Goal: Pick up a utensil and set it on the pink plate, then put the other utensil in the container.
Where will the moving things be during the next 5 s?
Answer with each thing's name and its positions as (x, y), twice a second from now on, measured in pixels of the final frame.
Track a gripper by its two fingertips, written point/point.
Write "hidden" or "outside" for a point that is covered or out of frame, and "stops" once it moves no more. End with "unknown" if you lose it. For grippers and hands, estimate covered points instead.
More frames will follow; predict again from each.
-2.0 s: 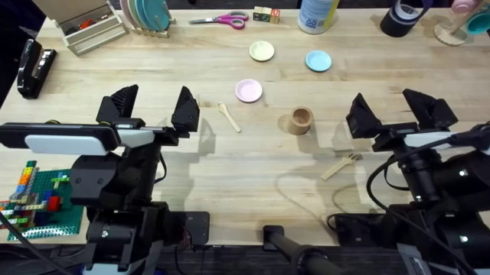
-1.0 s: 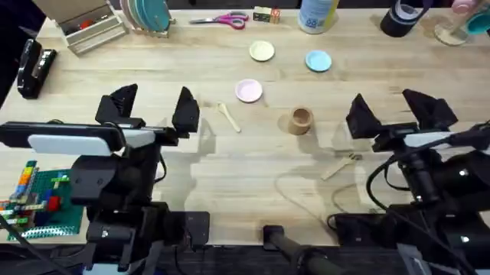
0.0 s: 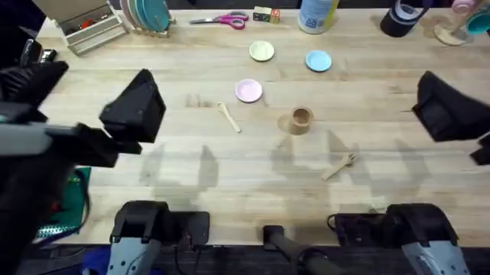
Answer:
robot's left gripper: (65, 63)/(139, 69) (86, 64)/(152, 69) (112, 64)/(169, 67) (108, 56)/(167, 55) (141, 84)/(188, 69) (186, 94)/(226, 80) (197, 110)/(231, 96) (204, 118)/(234, 104) (209, 121)/(238, 107) (210, 122)/(236, 108) (219, 118)/(227, 113)
robot's right gripper: (433, 71)/outside (432, 58)/outside (415, 63)/(476, 59) (414, 61)/(474, 58) (412, 71)/(471, 68) (412, 70)/(472, 67) stops

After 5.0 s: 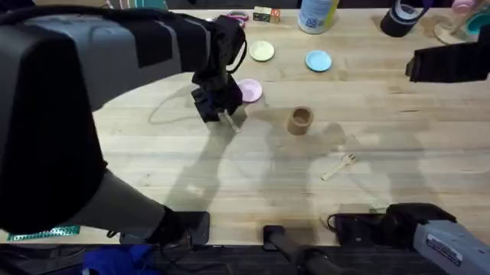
wooden spoon: (228, 117) (227, 118) (224, 105) (232, 97) (239, 90) (244, 86) stops
robot's left gripper: (219, 118)/(227, 113) (224, 115)/(224, 115) (226, 99)/(226, 99) (234, 71)/(234, 71) (241, 78)/(241, 78) (247, 81)/(247, 81) (242, 82)/(251, 83) (236, 69)/(256, 71) (230, 56)/(258, 59) (199, 45)/(236, 51) (165, 73)/(220, 86)

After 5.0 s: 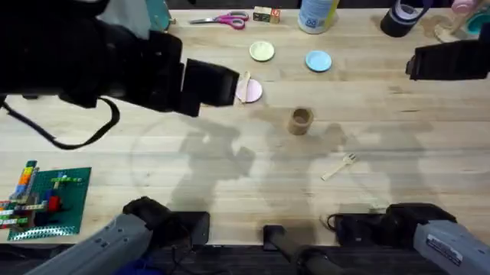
wooden fork: (341, 166) (341, 166) (341, 166) (341, 166) (341, 166) (341, 166) (341, 166) (341, 166) (340, 166) (334, 161) (335, 157)
robot's left gripper: (165, 73)/(220, 86) (176, 82)/(224, 108) (187, 81)/(231, 121) (196, 97)/(232, 137) (200, 98)/(235, 136) stops
robot's right gripper: (413, 65)/(472, 64) (413, 65)/(472, 65) (408, 56)/(457, 74) (404, 59)/(444, 94) (361, 95)/(401, 129) (330, 125)/(362, 153) (326, 147)/(352, 175) (327, 147)/(352, 175) (333, 153)/(345, 168) (338, 160)/(338, 160) (339, 160)/(339, 160)

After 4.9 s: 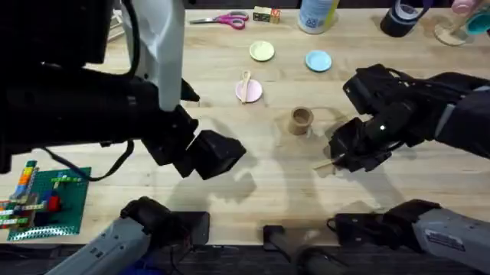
wooden fork: (334, 160) (340, 144) (343, 110) (316, 82) (307, 76) (310, 77) (319, 82) (318, 90) (310, 98) (304, 104) (301, 107)
robot's left gripper: (200, 99)/(235, 137) (198, 103)/(233, 141) (196, 110)/(230, 147) (206, 104)/(240, 143) (209, 106)/(243, 145) (210, 105)/(242, 146) (210, 106)/(240, 149) (210, 106)/(240, 150) (210, 108)/(239, 152) (208, 113)/(237, 156) (208, 113)/(237, 156)
robot's right gripper: (338, 160)/(338, 160) (348, 139)/(348, 139) (347, 102)/(347, 102) (315, 79)/(316, 79) (304, 76)/(304, 76) (306, 68)/(307, 68) (327, 78)/(327, 78) (322, 86)/(322, 86) (311, 97)/(311, 97) (306, 103)/(306, 103) (305, 105)/(305, 105)

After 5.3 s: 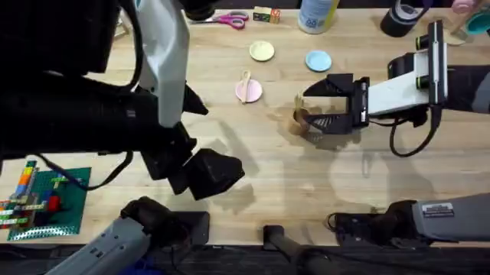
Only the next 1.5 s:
wooden fork: (299, 109) (295, 115) stops
robot's right gripper: (305, 115)/(306, 96) (308, 110)/(310, 71) (308, 63)/(308, 38) (304, 82)/(317, 86)

